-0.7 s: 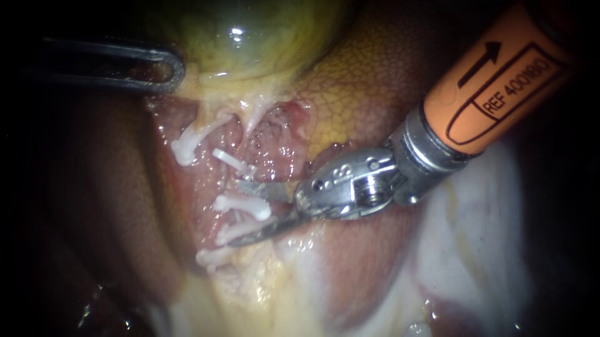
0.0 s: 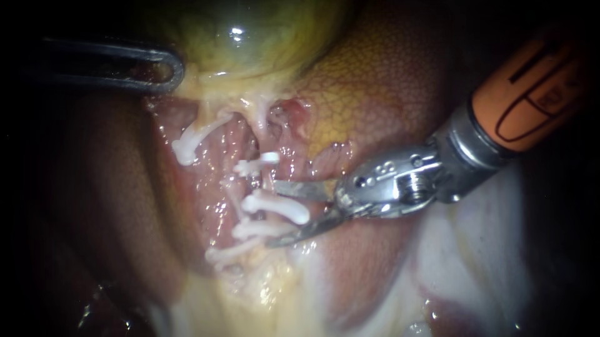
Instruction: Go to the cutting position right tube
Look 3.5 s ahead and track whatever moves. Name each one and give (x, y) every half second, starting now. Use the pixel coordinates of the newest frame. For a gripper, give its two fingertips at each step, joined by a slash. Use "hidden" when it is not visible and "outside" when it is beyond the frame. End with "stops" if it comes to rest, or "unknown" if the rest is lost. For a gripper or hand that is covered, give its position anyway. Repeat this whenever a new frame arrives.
right gripper: (274, 186)/(264, 245) (281, 177)/(276, 225) (287, 168)/(287, 204) (280, 169)/(282, 200) (251, 182)/(256, 213) (227, 173)/(249, 209) (207, 178)/(236, 222) (193, 174)/(225, 225)

